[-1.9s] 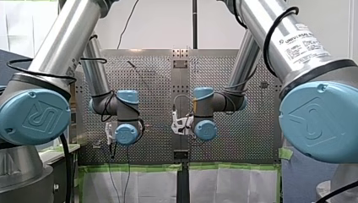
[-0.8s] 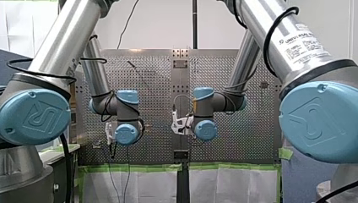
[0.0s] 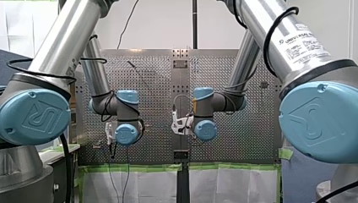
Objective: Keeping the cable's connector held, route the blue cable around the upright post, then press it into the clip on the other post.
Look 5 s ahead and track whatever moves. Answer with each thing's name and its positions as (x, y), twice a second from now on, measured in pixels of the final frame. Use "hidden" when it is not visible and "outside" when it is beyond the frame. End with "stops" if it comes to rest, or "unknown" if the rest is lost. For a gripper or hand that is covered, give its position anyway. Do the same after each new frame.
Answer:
blue cable: (128, 164) (128, 164) (128, 164) (128, 164) (128, 164) (128, 164) (126, 166) (124, 167) (124, 164) (126, 153) (121, 141)
robot's left gripper: (141, 124) (141, 124) (141, 124) (141, 124) (141, 124) (141, 124) (140, 127) (137, 134) (140, 131) (136, 117) (130, 92)
robot's right gripper: (192, 120) (192, 120) (192, 120) (192, 120) (192, 120) (192, 120) (192, 121) (197, 138) (197, 133) (186, 111) (182, 82)

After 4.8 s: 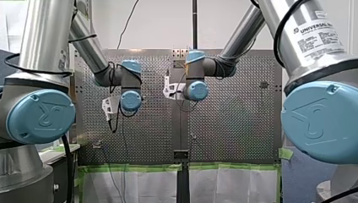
blue cable: (124, 145) (117, 133) (110, 122) (101, 109) (101, 103) (112, 109) (109, 112) (102, 114) (99, 116) (102, 120) (112, 125)
robot's left gripper: (133, 102) (127, 78) (118, 58) (118, 45) (118, 35) (120, 47) (119, 52) (119, 62) (120, 67) (123, 71) (123, 73)
robot's right gripper: (181, 93) (179, 74) (175, 66) (171, 53) (171, 39) (169, 43) (167, 50) (170, 54) (172, 62) (169, 73) (171, 84)

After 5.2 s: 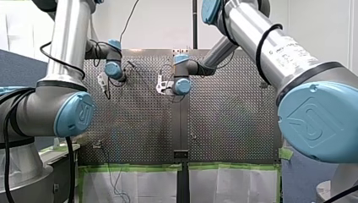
blue cable: (117, 127) (129, 128) (133, 132) (138, 133) (139, 135) (138, 133) (137, 132) (137, 131) (137, 130) (139, 127) (140, 125)
robot's right gripper: (173, 90) (174, 99) (176, 120) (178, 135) (180, 149) (185, 158) (193, 172) (203, 177) (208, 168) (211, 157) (217, 152)

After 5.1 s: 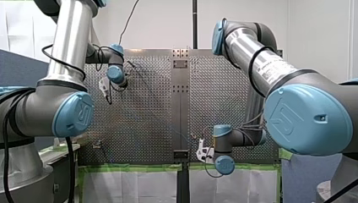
robot's left gripper: (125, 83) (125, 83) (127, 84) (126, 86) (125, 88) (121, 86) (119, 88) (119, 86) (120, 84) (120, 84) (121, 79)

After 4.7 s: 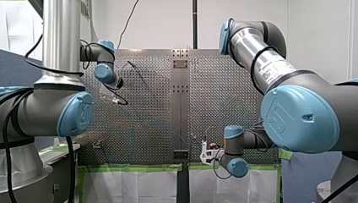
robot's left gripper: (120, 83) (120, 76) (118, 64) (113, 42) (115, 43) (125, 42) (124, 51) stops

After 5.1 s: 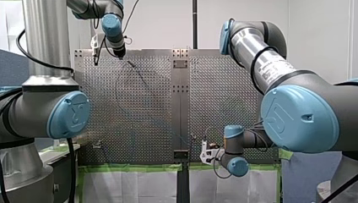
robot's left gripper: (123, 53) (128, 57) (145, 54) (152, 65) (152, 66) (151, 75) (148, 77) (148, 85) (147, 87) (148, 97) (146, 103)

